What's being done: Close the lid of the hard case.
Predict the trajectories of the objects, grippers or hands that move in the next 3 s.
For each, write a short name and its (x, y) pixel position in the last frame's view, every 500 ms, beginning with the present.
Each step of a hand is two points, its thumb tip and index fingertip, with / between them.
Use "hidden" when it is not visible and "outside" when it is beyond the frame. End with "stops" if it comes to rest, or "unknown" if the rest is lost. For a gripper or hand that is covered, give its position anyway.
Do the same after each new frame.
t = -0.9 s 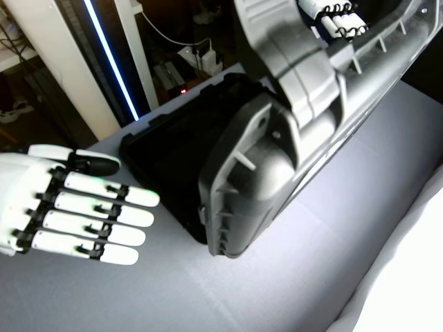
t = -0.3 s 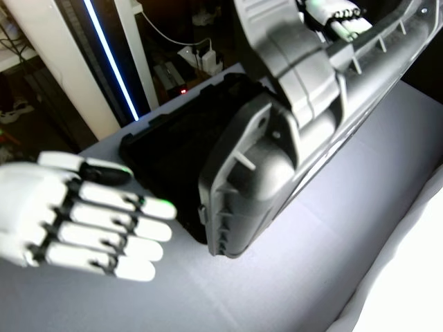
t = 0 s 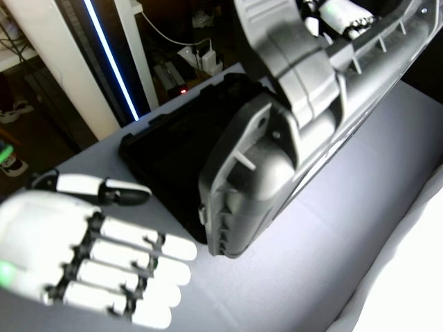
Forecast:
black hard case lid: (313, 124) (313, 124) (298, 116) (264, 118) (231, 120) (216, 127) (220, 140)
left robot hand: (152, 194)/(197, 252) (189, 218)/(251, 290) (206, 204)/(265, 255) (183, 184)/(245, 225) (160, 164)/(225, 195) (143, 161)/(197, 188) (120, 164)/(158, 198)
right robot hand: (328, 57)/(371, 61) (336, 80)/(407, 100) (338, 73)/(414, 98) (318, 60)/(385, 88) (297, 47)/(356, 78) (282, 46)/(337, 76) (279, 46)/(339, 56)

